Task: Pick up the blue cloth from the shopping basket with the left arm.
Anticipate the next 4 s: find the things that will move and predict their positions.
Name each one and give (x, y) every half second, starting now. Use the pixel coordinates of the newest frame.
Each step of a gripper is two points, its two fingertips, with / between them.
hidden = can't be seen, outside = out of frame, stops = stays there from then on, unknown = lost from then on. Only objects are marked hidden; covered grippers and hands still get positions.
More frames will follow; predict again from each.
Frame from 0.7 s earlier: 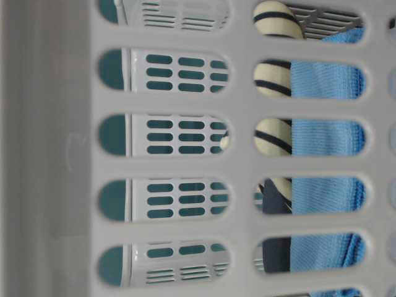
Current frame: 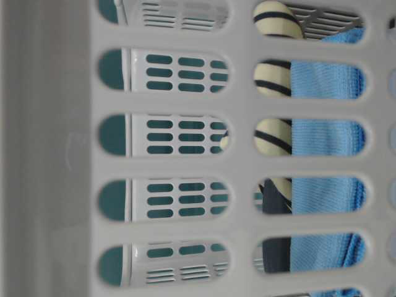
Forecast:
blue cloth: (334, 164) (334, 164) (334, 163) (335, 161) (293, 164) (210, 173) hidden hidden hidden
black robot gripper: outside outside (254, 159)/(254, 168) (330, 159)/(330, 170) (329, 160)/(328, 172) (238, 161)/(235, 173) outside outside outside

